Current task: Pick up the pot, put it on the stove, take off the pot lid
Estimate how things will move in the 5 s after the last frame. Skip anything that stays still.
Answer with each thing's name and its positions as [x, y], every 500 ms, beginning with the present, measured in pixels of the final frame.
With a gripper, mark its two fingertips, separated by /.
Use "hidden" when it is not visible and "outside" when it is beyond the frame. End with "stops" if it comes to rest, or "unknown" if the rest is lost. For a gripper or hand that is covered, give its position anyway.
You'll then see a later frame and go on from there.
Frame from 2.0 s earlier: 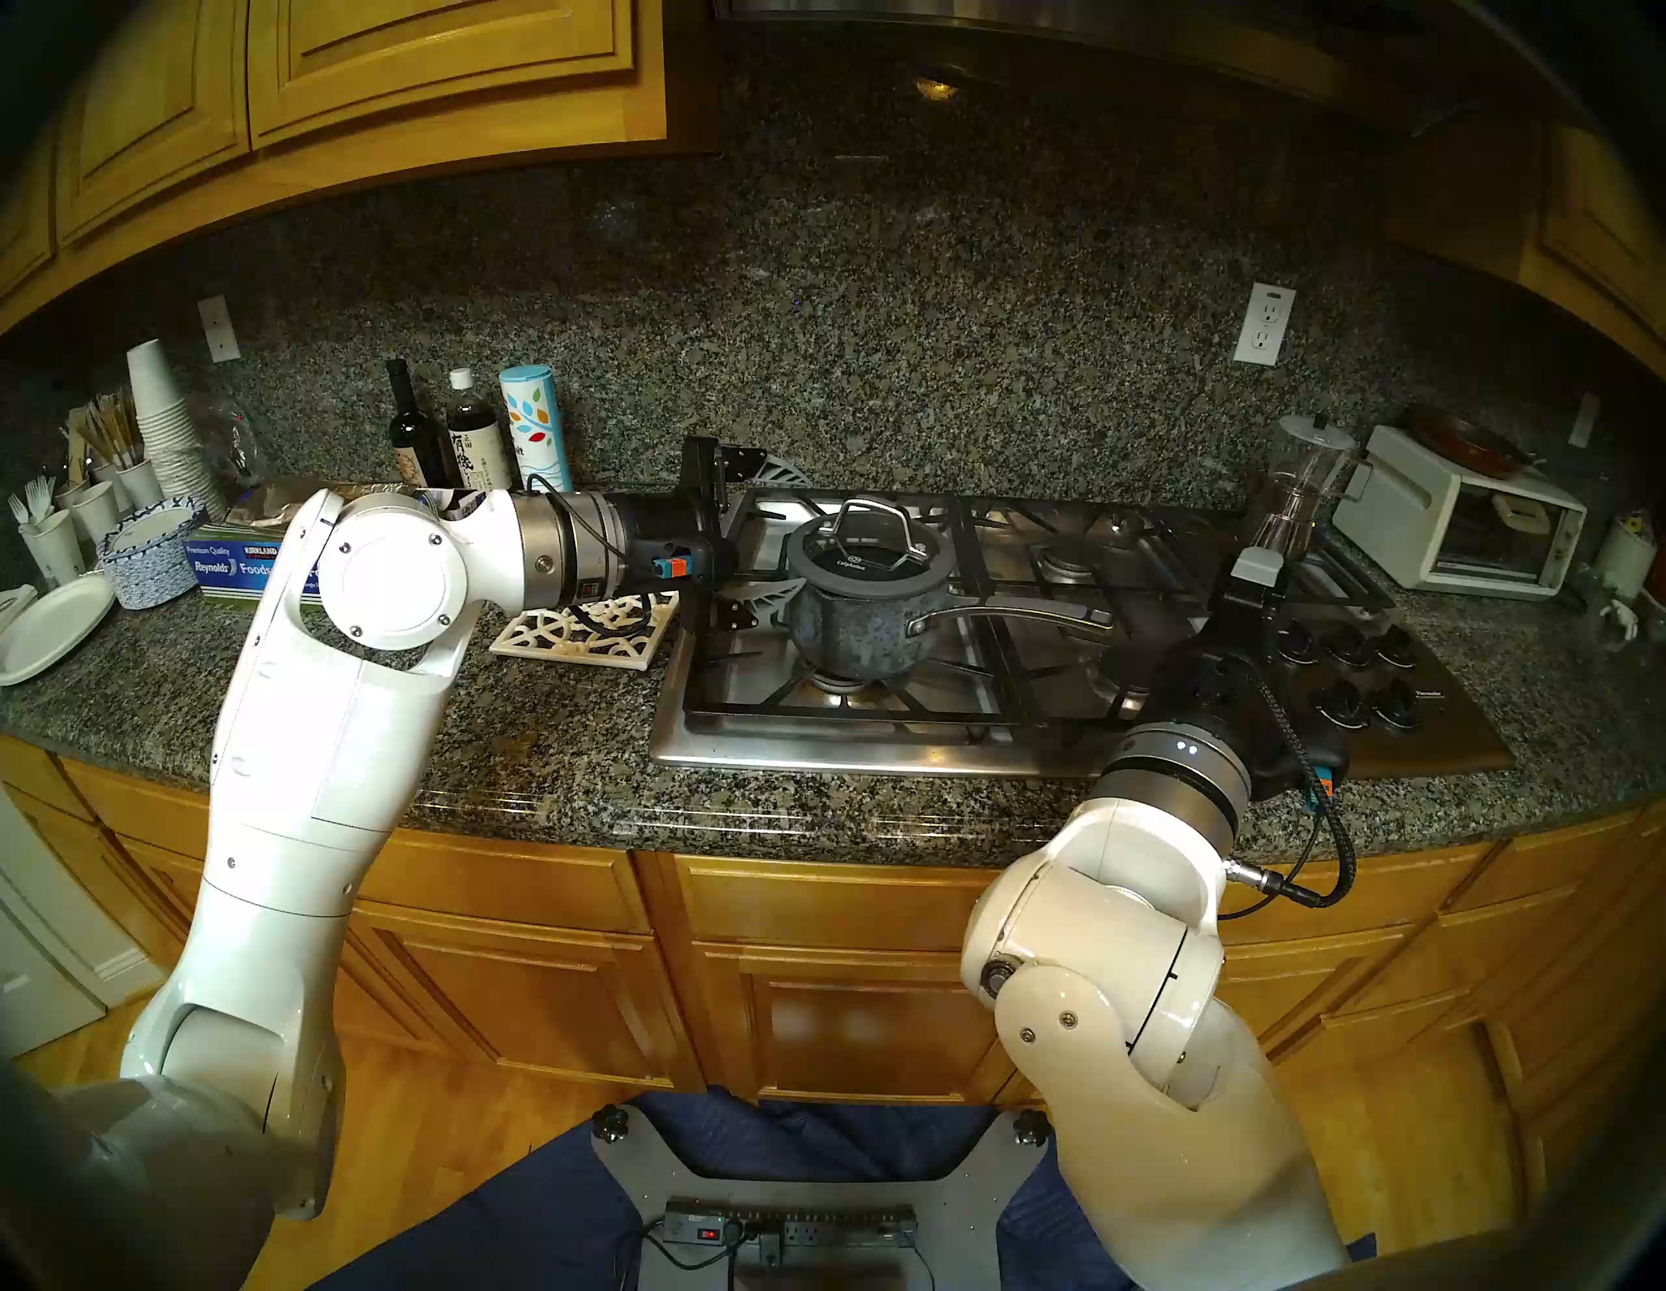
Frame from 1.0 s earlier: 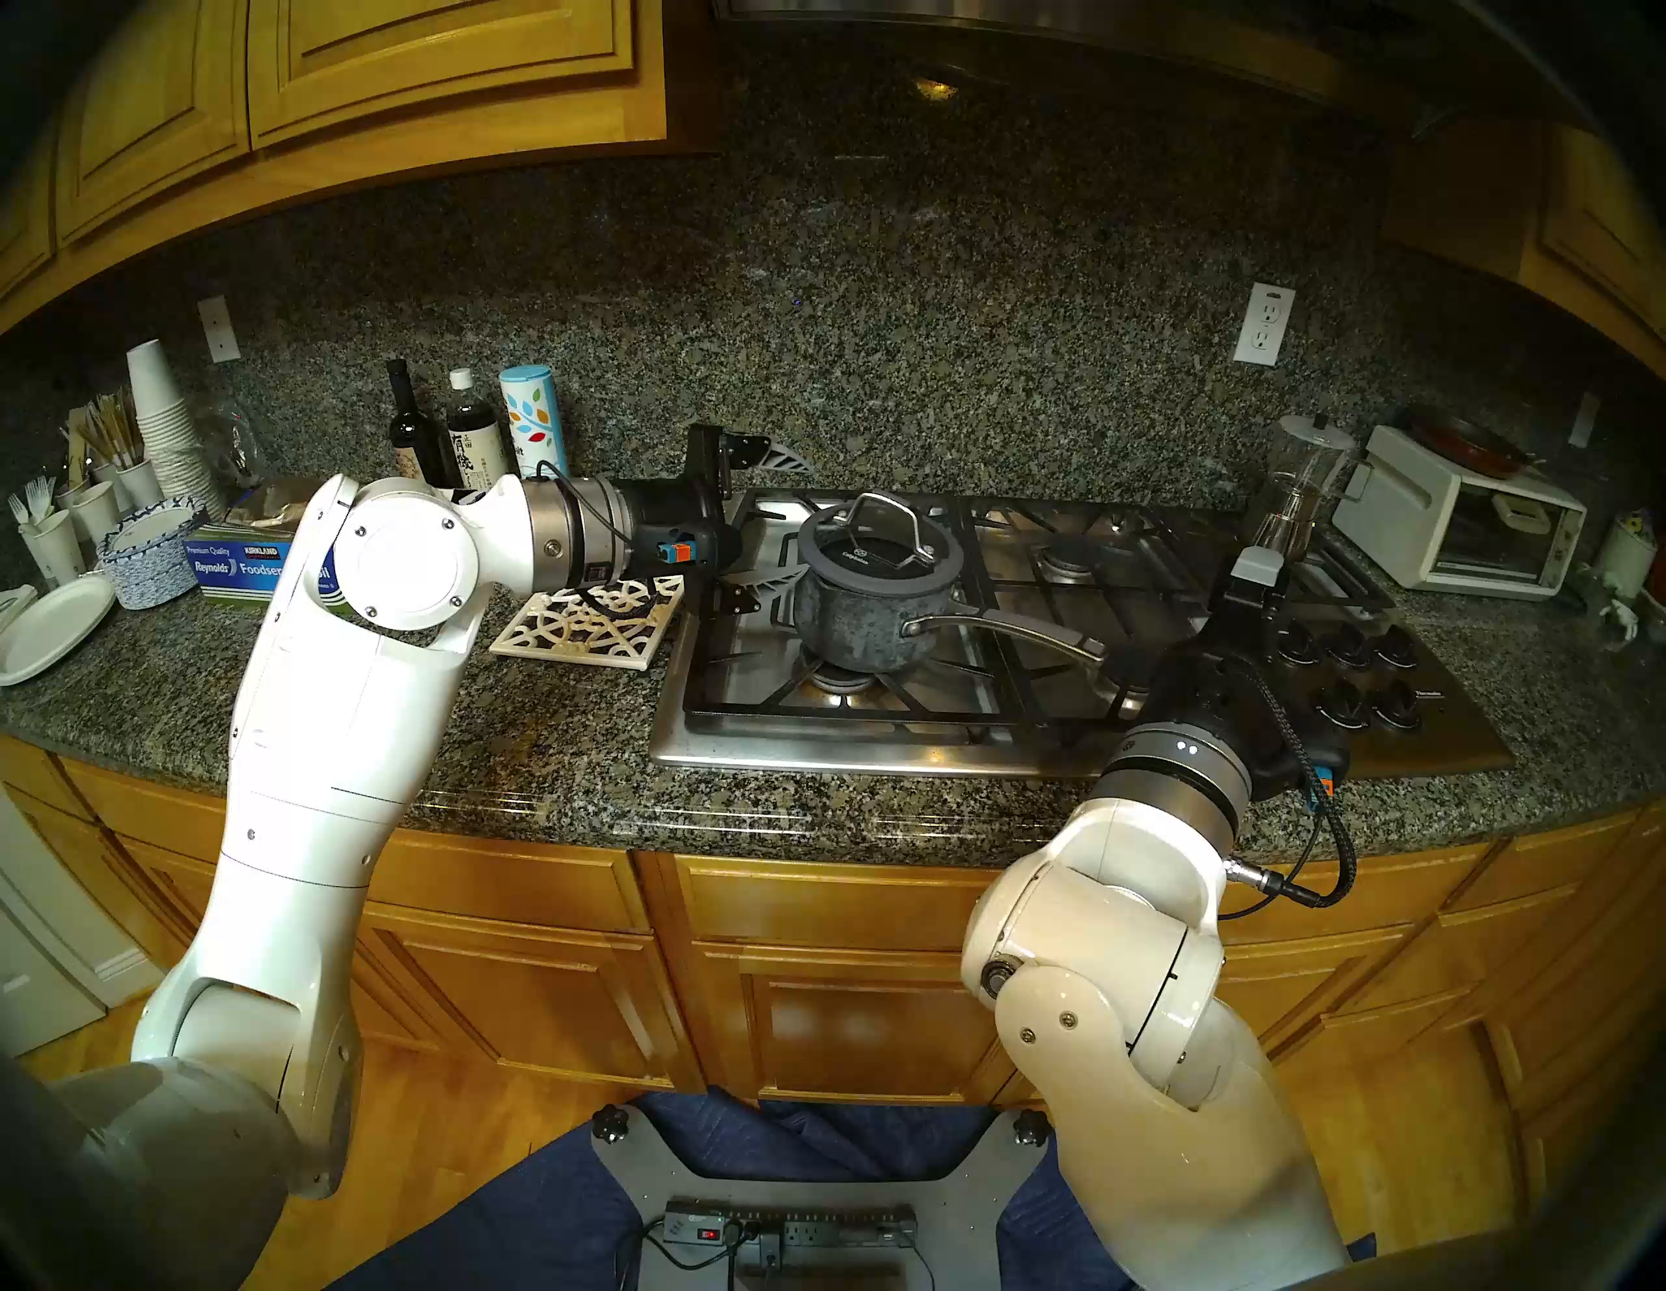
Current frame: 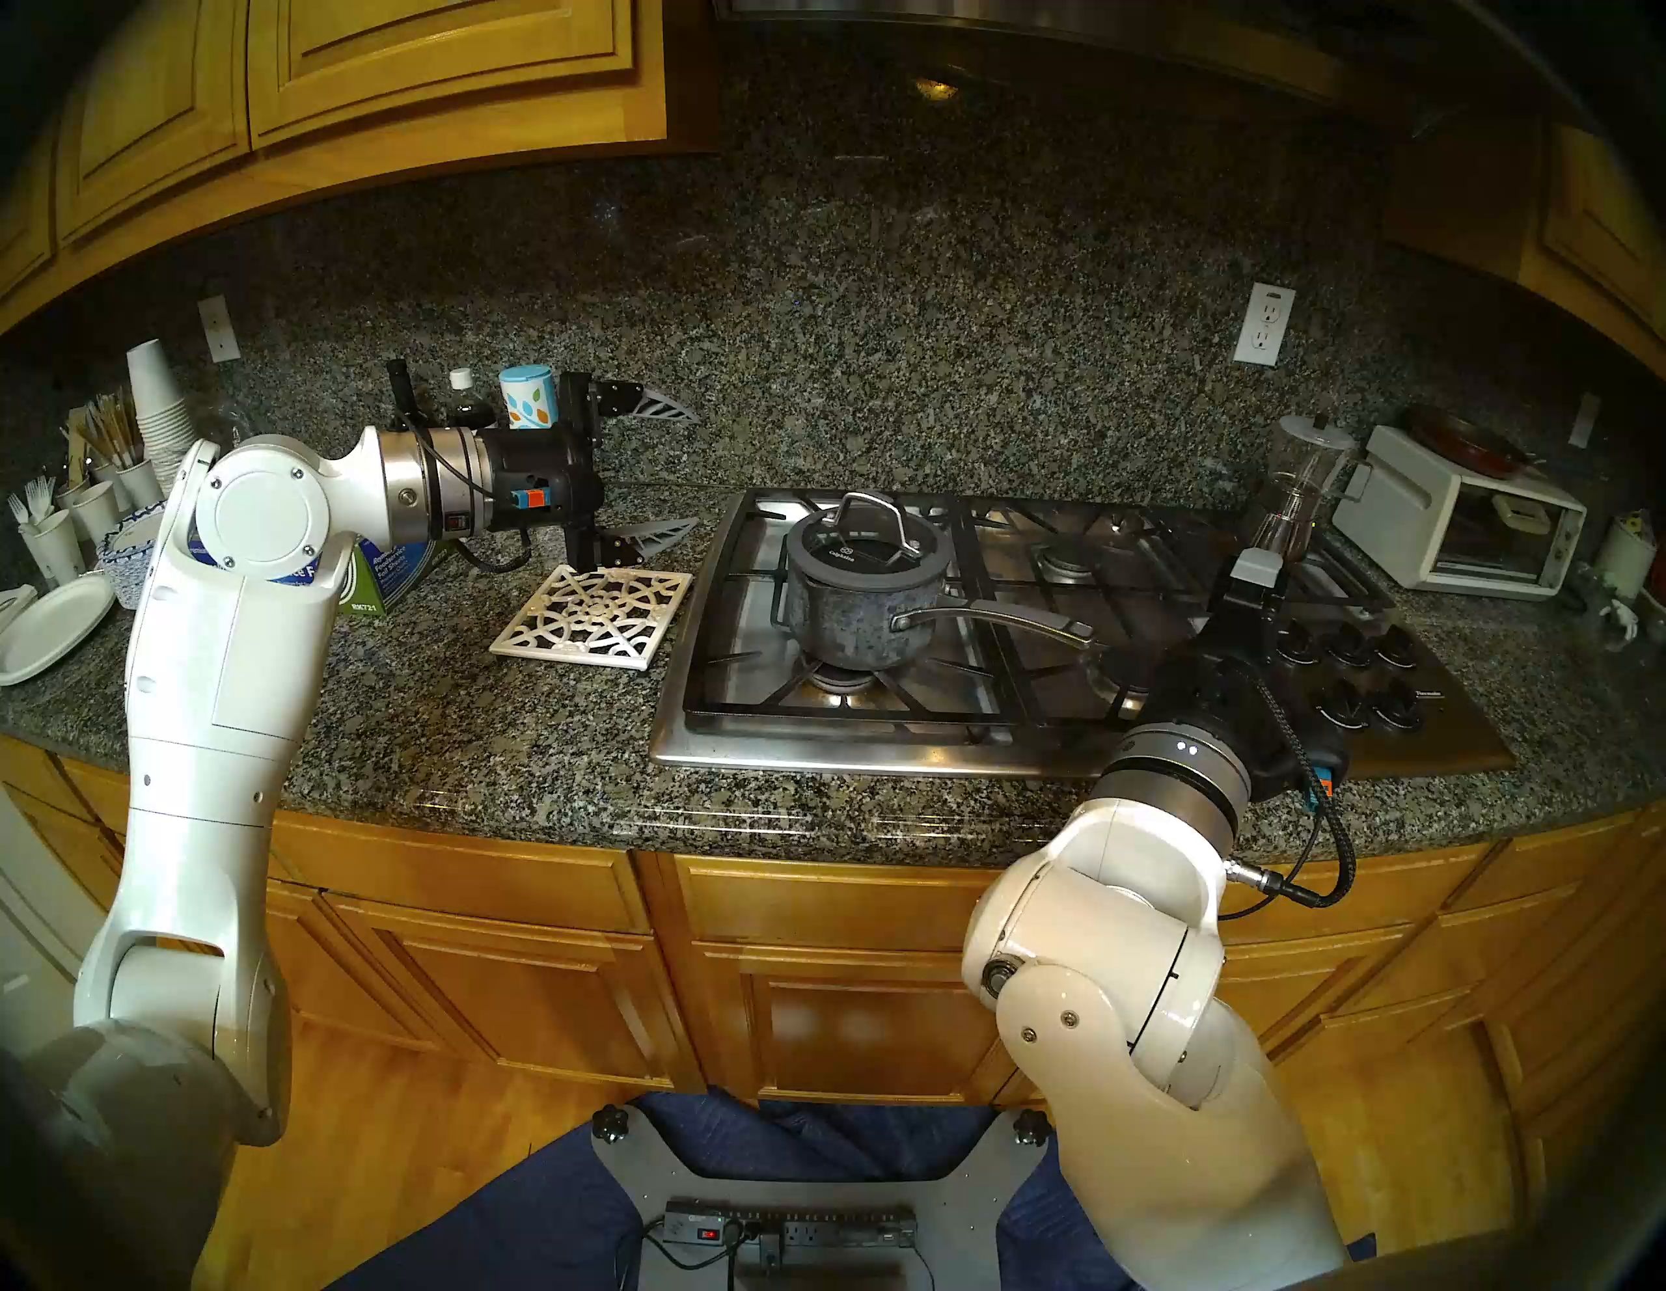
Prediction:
robot's left gripper: [654, 418]/[654, 517] [651, 419]/[650, 520] [649, 414]/[649, 515] [677, 407]/[675, 511] [702, 401]/[698, 506] [724, 403]/[716, 508] [748, 411]/[736, 516] [787, 437]/[769, 538] [796, 423]/[780, 526] [796, 418]/[782, 522] [810, 418]/[795, 522]

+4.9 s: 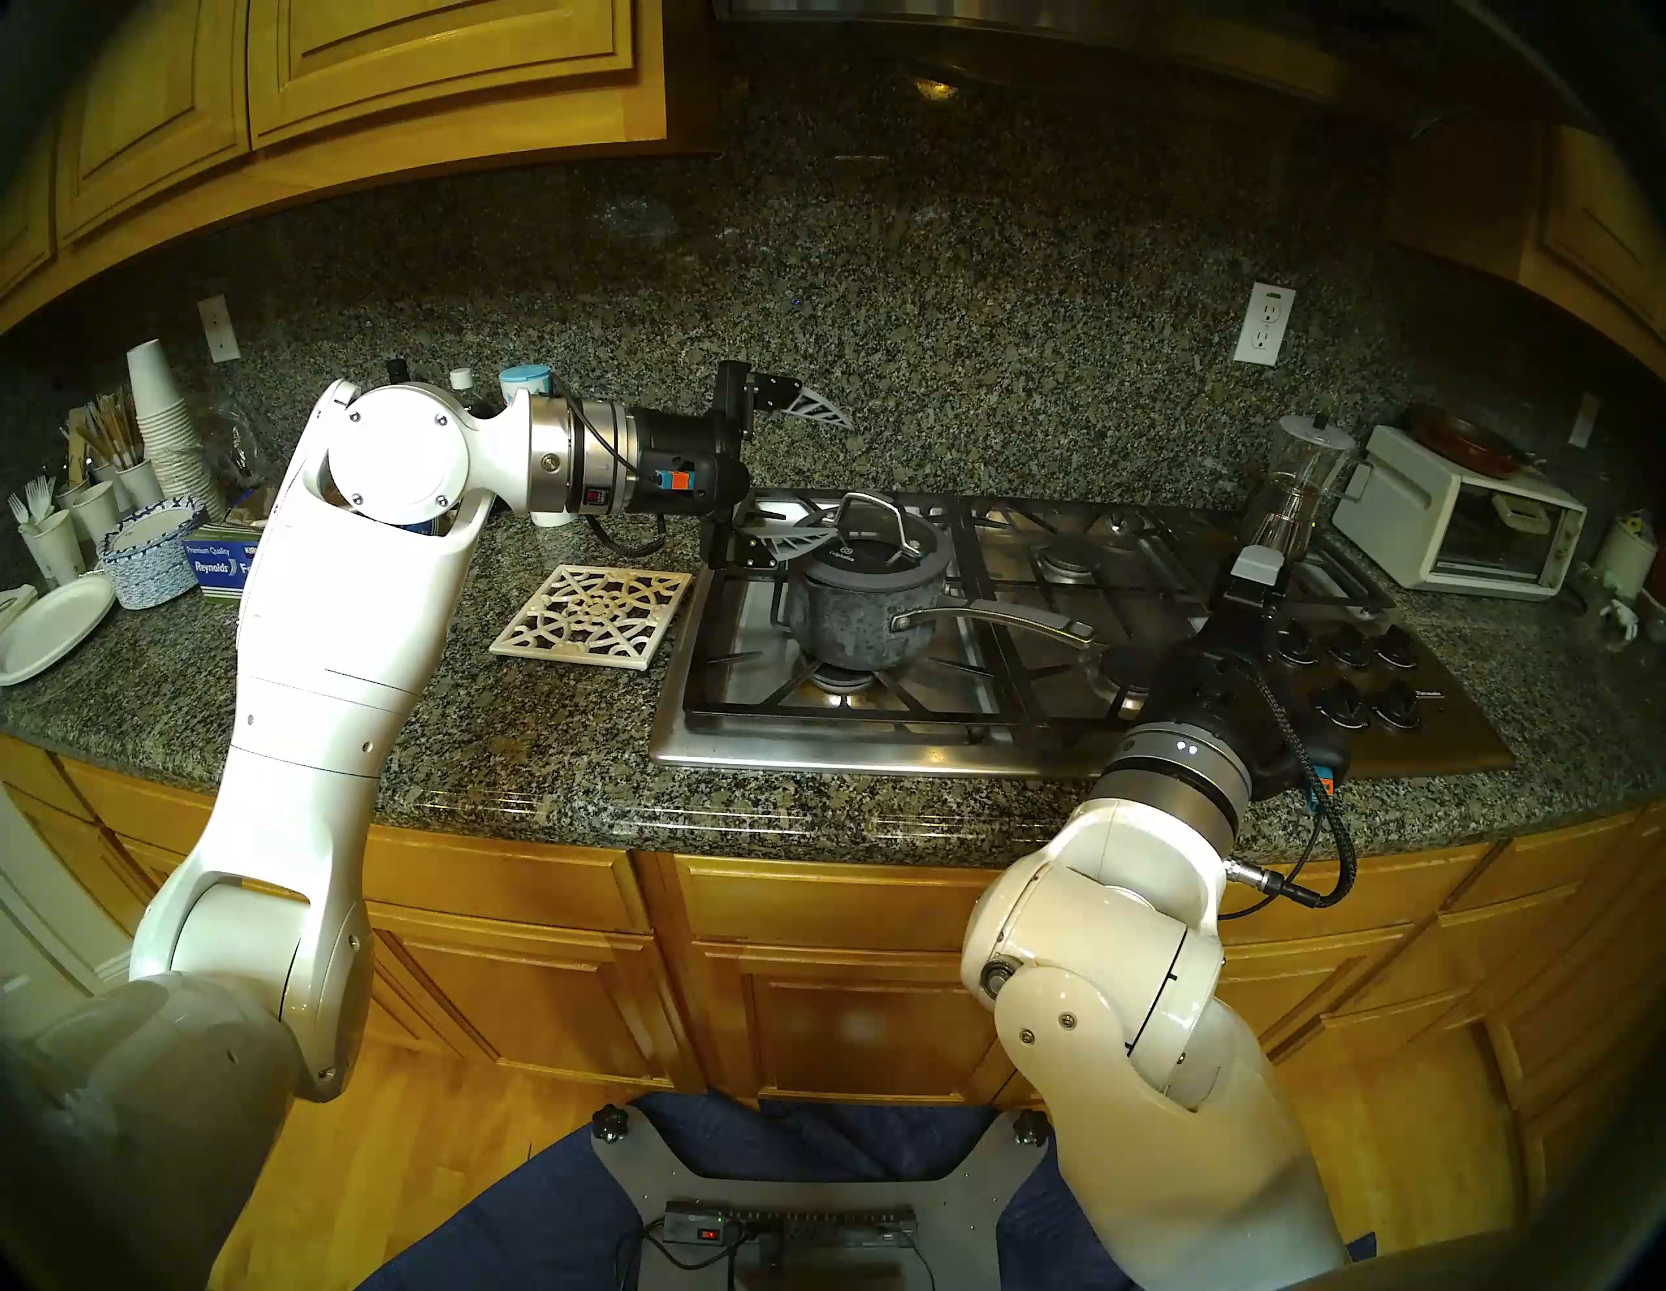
glass pot lid with gray rim: [867, 541] [868, 541] [872, 541] [872, 541] [872, 541] [880, 531] [885, 527] [887, 524] [880, 516] [865, 503] [854, 493]
robot's left gripper: [807, 418]/[792, 522] [834, 442]/[816, 539] [853, 435]/[835, 529] [868, 418]/[850, 512] [884, 412]/[866, 506] [893, 413]/[875, 505] [884, 474]/[883, 477] [885, 470]/[884, 473] [872, 458]/[872, 461] [857, 444]/[856, 448] [845, 432]/[845, 435]

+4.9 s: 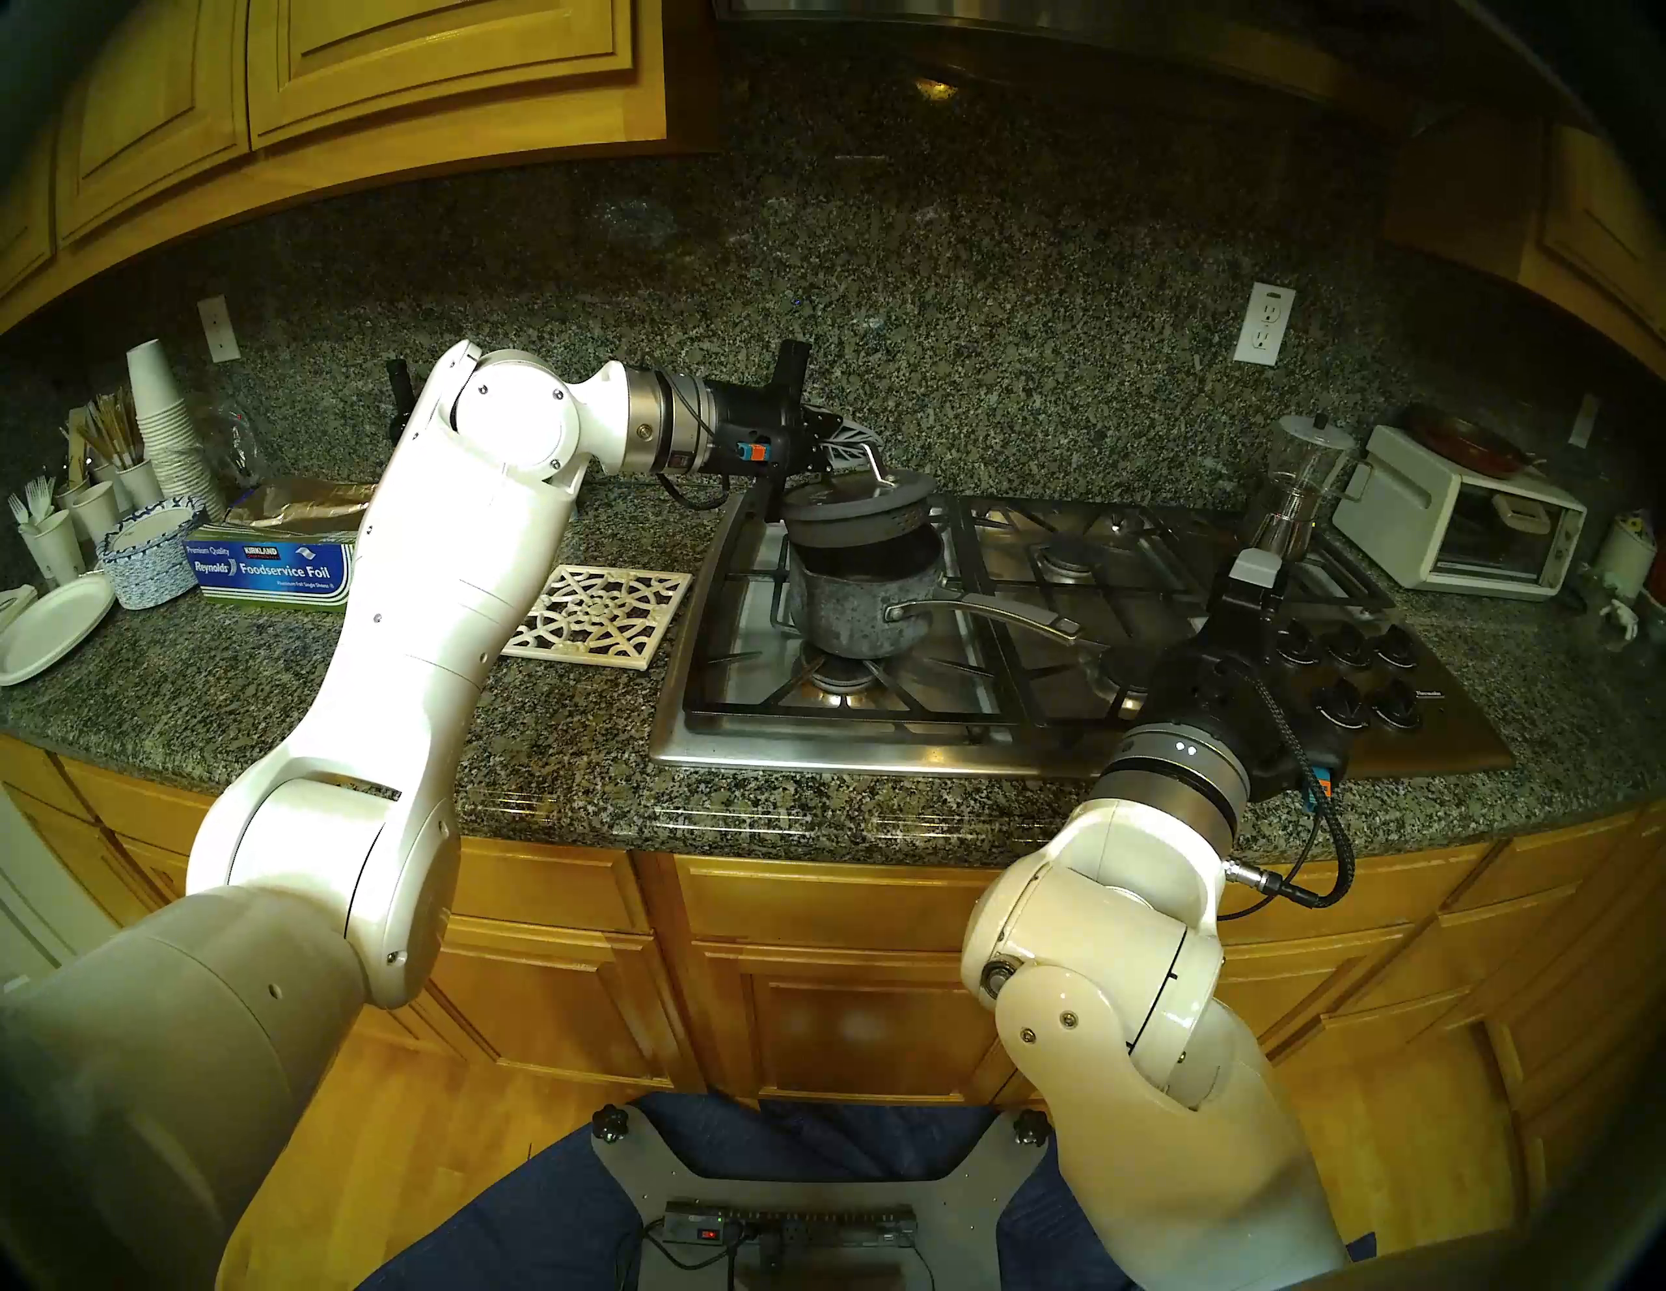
glass pot lid with gray rim: [856, 495] [843, 485] [824, 474] [789, 467] [745, 469] [703, 476] [661, 482] [637, 510] [616, 538] [609, 565] [604, 580]
robot's left gripper: [849, 435]/[848, 439] [833, 420]/[833, 424] [824, 406]/[823, 410] [786, 401]/[786, 404] [738, 407]/[737, 410] [693, 414]/[693, 417] [650, 421]/[650, 424] [622, 440]/[622, 444] [603, 479]/[603, 482] [598, 507]/[598, 510] [592, 530]/[591, 533]

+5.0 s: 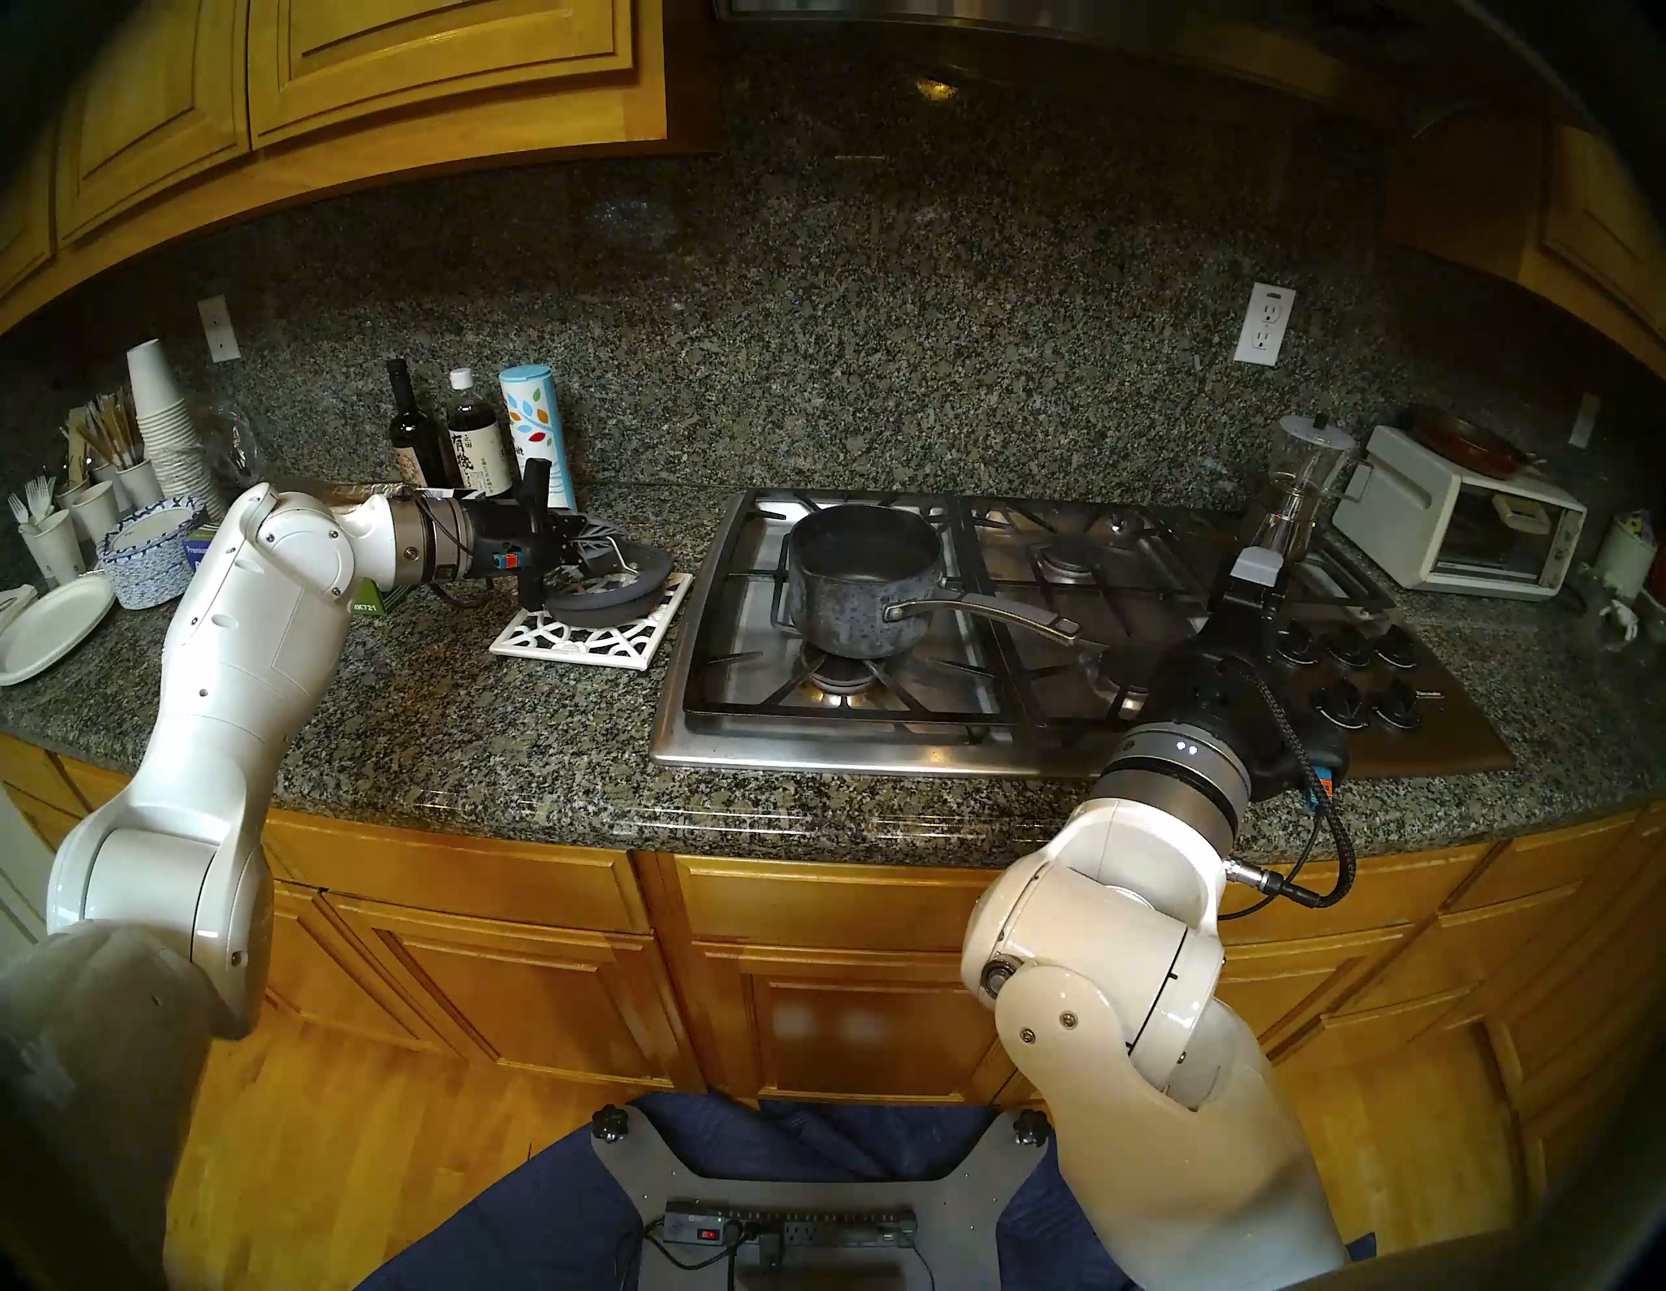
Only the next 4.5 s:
robot's left gripper: [592, 530]/[591, 533] [594, 538]/[594, 540] [588, 541]/[588, 543] [581, 492]/[578, 564] [571, 491]/[567, 563] [555, 469]/[551, 542] [539, 456]/[536, 531] [528, 436]/[526, 514] [522, 406]/[522, 486] [522, 398]/[523, 478]

